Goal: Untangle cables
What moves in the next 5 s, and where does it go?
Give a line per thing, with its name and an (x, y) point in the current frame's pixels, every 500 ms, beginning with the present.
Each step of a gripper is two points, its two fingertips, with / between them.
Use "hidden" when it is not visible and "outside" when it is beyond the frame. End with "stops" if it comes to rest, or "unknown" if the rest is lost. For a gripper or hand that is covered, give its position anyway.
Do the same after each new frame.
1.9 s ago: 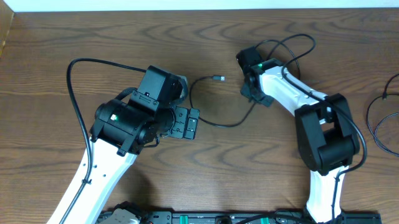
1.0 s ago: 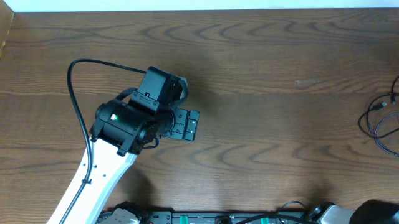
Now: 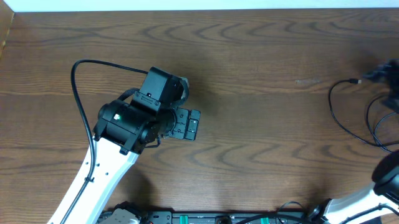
black USB cable: (358, 117) (358, 118) (359, 119) (359, 125) (370, 122) (382, 117) stops
robot's left gripper: (163, 115)/(196, 122) (164, 117)/(197, 124) (165, 117)/(198, 124) (165, 117)/(198, 124) (165, 118)/(198, 125) (164, 121)/(197, 128) (145, 115)/(181, 124) (97, 144)/(138, 150) (83, 159)/(125, 161) (82, 160)/(124, 161) (81, 163)/(123, 164)
robot's right gripper: (369, 76)/(385, 101) (339, 80)/(359, 86) (329, 93)/(347, 99) (327, 107)/(330, 108) (386, 79)/(386, 79) outside outside (364, 101)/outside outside/(343, 183) outside outside

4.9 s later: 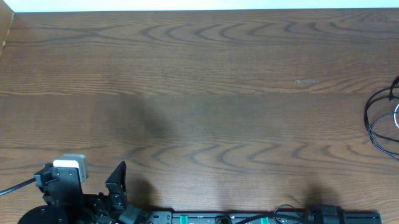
robot's left gripper: (81, 163)/(123, 163) (81, 163)/(123, 164) (81, 163)/(123, 164) (81, 163)/(123, 164) (81, 164)/(123, 165) (80, 166)/(123, 167) (78, 164)/(121, 164) (97, 139)/(136, 136) (136, 130)/(168, 128) (146, 112)/(175, 111) (121, 117)/(149, 110)
robot's right gripper: outside outside (319, 155)/(374, 143) (310, 119)/(352, 115) (304, 127)/(340, 128) (305, 127)/(341, 128) (298, 128)/(333, 127) stops

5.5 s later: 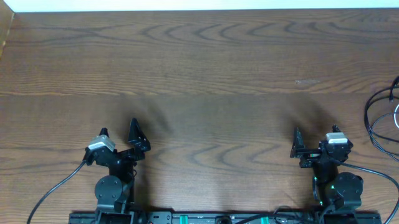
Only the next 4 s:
robot's left gripper: (106, 129)/(133, 119) (110, 130)/(137, 122) (112, 129)/(141, 123) (113, 128)/(144, 125) stops

